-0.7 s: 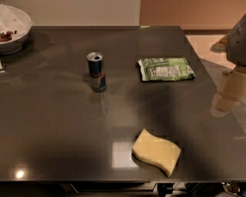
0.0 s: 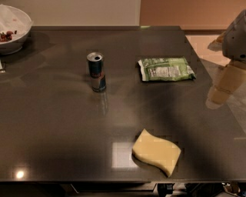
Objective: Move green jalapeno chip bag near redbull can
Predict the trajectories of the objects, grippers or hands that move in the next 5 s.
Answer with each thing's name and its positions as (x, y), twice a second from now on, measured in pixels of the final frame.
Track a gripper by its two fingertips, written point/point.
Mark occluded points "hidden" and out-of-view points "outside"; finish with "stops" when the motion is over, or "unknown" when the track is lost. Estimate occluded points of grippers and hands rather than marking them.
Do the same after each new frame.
green chip bag: (166, 69) (166, 69) (166, 69) (166, 69) (166, 69) (166, 69) (163, 71) (160, 73) (155, 75) (146, 76) (139, 79)
robot gripper: (211, 105)/(210, 47) (201, 96)/(205, 48) (191, 87)/(200, 48) (181, 84)/(192, 52) (177, 83)/(188, 56) (174, 83)/(185, 59) (174, 79)/(181, 65) (174, 75)/(178, 68) (170, 73)/(172, 68) (162, 72)/(165, 67) (155, 74)/(158, 69)

